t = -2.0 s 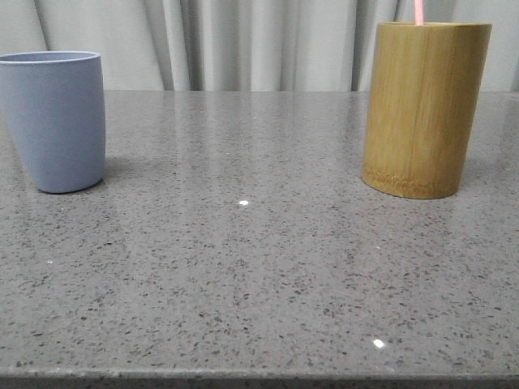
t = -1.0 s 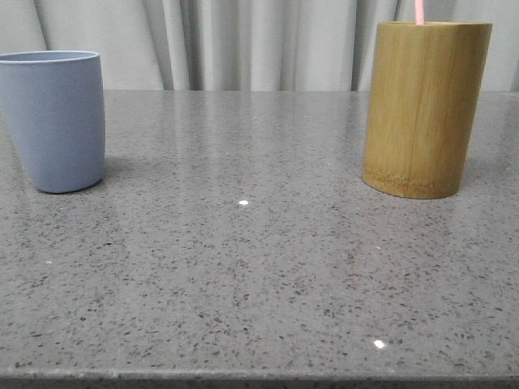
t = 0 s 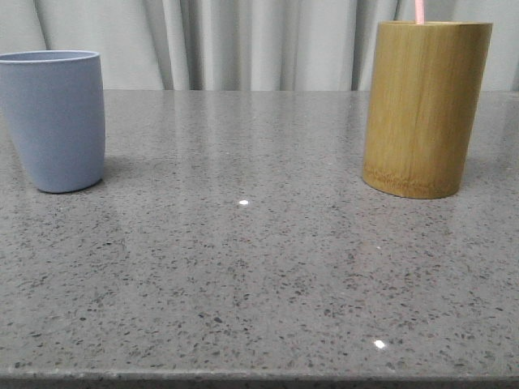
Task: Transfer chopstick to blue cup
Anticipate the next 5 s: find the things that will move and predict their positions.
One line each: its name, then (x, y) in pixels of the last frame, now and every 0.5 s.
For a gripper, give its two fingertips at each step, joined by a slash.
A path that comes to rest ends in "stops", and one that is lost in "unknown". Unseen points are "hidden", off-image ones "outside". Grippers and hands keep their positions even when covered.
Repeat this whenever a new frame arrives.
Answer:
blue cup: (55, 120) (55, 120) (55, 120) (55, 120) (55, 120) (55, 120) (54, 117) (82, 102) (194, 84) (263, 109) (270, 117)
black gripper: outside outside outside outside (0, 50)/(23, 49) (0, 79)/(25, 76) (0, 96)/(18, 92) (26, 87)/(39, 82) (145, 68)/(157, 64) (214, 92)/(231, 87) (212, 98)/(247, 91)

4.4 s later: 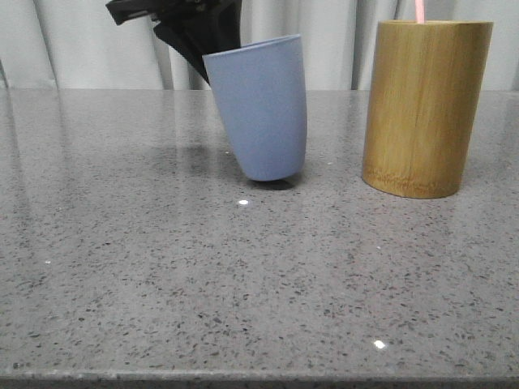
blue cup: (262, 107) (269, 115) (273, 117) stops
pink chopstick: (423, 65) (423, 65) (423, 65) (423, 65) (423, 65) (423, 64) (426, 60) (428, 56) (423, 19) hidden (295, 3)
black gripper: (215, 91)/(228, 86) (212, 97)/(244, 90) outside outside outside outside outside outside outside outside outside

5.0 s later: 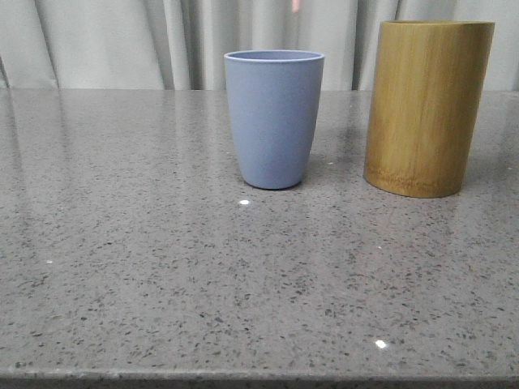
pink chopstick: (295, 3) (274, 37) (265, 59) (264, 65) stops

